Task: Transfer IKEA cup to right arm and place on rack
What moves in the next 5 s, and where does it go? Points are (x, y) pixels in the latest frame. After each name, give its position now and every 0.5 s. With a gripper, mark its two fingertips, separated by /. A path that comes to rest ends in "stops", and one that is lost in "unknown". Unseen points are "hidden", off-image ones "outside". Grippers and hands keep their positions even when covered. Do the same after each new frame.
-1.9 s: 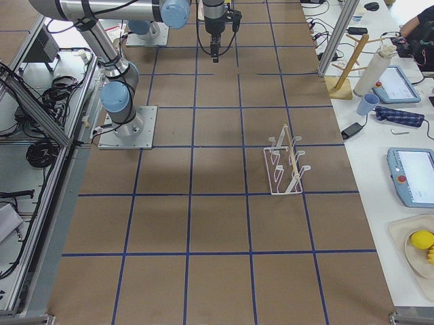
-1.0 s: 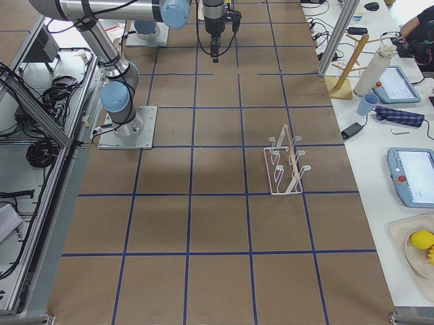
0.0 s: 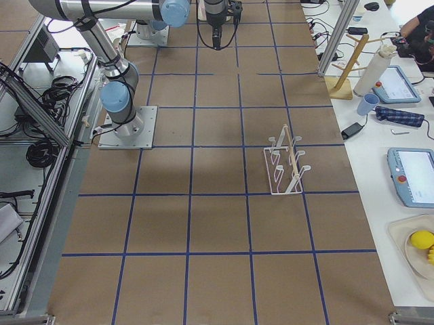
robot's left gripper: outside outside/(211, 4) (216, 3)/(210, 7) (215, 4)/(210, 8) (213, 7)/(211, 8) (211, 5)/(211, 5) outside outside outside stops
robot's right gripper: (220, 33)/(218, 50) (222, 4)/(220, 26) outside/(221, 12) outside/(220, 6) outside/(221, 2) outside/(223, 3) outside/(223, 4) outside/(223, 4) outside/(226, 8) stops

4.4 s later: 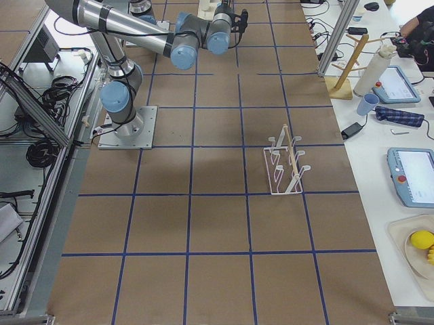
robot's left gripper: outside outside outside outside outside outside outside outside outside outside (217, 3)/outside
robot's right gripper: outside/(226, 9) outside/(226, 9) outside/(225, 9) outside/(224, 8) outside/(224, 6) outside/(223, 4) outside/(222, 3) outside/(219, 1) outside/(220, 1) outside/(221, 1) outside/(232, 8)

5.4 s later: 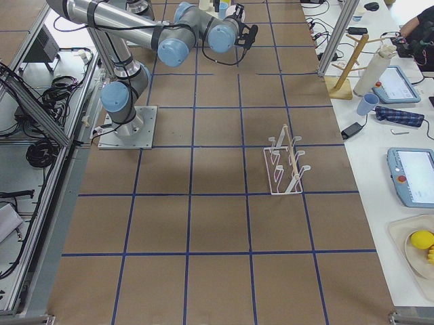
pale pink cup: (235, 14) (238, 45) (241, 76) (244, 107) (255, 122) (260, 128) (266, 133) (269, 137) (269, 140) (270, 143) (269, 144)
robot's left gripper: (218, 12)/outside (225, 12)/(227, 10) outside outside stops
robot's right gripper: (241, 12)/(235, 27) (229, 45)/(227, 60) (230, 73)/(233, 85) (246, 99)/(250, 110) (258, 117)/(264, 128) (263, 123)/(269, 134) (268, 125)/(274, 136) (270, 127)/(275, 138) (269, 131)/(274, 142) (269, 134)/(274, 146) (271, 137)/(276, 149)

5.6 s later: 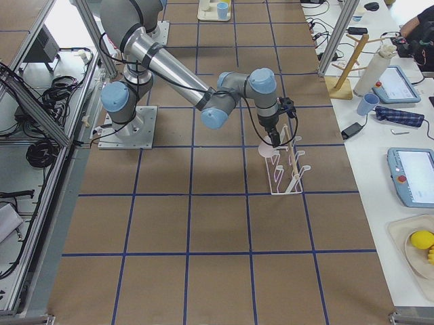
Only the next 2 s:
robot's right gripper: (269, 132)/(276, 148) (253, 108)/(257, 124) (235, 72)/(236, 88) (225, 49)/(226, 63) (219, 46)/(219, 60)

